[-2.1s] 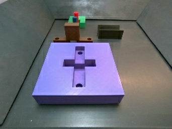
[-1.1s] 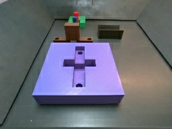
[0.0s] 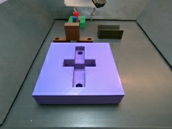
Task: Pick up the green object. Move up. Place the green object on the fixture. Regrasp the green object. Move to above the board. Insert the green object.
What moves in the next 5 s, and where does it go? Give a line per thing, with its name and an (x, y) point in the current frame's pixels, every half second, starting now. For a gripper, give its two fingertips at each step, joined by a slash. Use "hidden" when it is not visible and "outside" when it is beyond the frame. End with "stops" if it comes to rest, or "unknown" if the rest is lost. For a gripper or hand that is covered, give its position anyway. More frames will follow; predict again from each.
green U-shaped block: (77, 22) (77, 22) (77, 22) (78, 22) (78, 21) (78, 19) (77, 14) (80, 9) (85, 5) (90, 4) (95, 5)
gripper: (91, 19)/(77, 18) (90, 23)/(77, 22) (90, 25)/(77, 24) (86, 24)/(80, 24) (87, 24)/(81, 23) (86, 23)/(80, 23) (86, 16)/(80, 16) (90, 11)/(83, 11) (96, 6)/(89, 6) (101, 3)/(93, 3) (107, 2)/(99, 2)

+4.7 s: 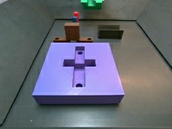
green U-shaped block: (92, 4) (98, 5) (105, 10) (110, 15) (111, 22) (111, 27) stops
gripper: (103, 1)/(95, 1) (110, 2)/(102, 3) (120, 4)/(111, 5) (122, 11)/(114, 12) (123, 18)/(115, 19) (124, 25)/(117, 25) (131, 21)/(114, 22) (137, 17)/(119, 17) (138, 17)/(120, 18) (138, 16)/(120, 16) (134, 14)/(116, 14)

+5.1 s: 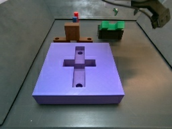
green U-shaped block: (111, 28) (111, 28) (111, 28) (111, 28) (113, 27) (113, 26) (114, 26) (117, 17) (121, 5) hidden hidden
gripper: (134, 14)/(116, 14) (132, 19)/(115, 19) (129, 25)/(112, 25) (128, 26)/(112, 27) (124, 26)/(117, 26) (124, 25)/(117, 26) (124, 25)/(117, 25) (126, 22)/(119, 23) outside outside outside

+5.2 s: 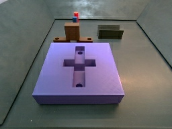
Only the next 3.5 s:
green U-shaped block: hidden hidden (68, 1) (73, 14) (81, 36) (83, 49) (80, 49) (78, 50)
gripper: outside outside outside (97, 4)/(81, 5) (104, 34)/(90, 35) (103, 45)/(90, 46) (100, 46)/(87, 46) (96, 47)/(83, 48)

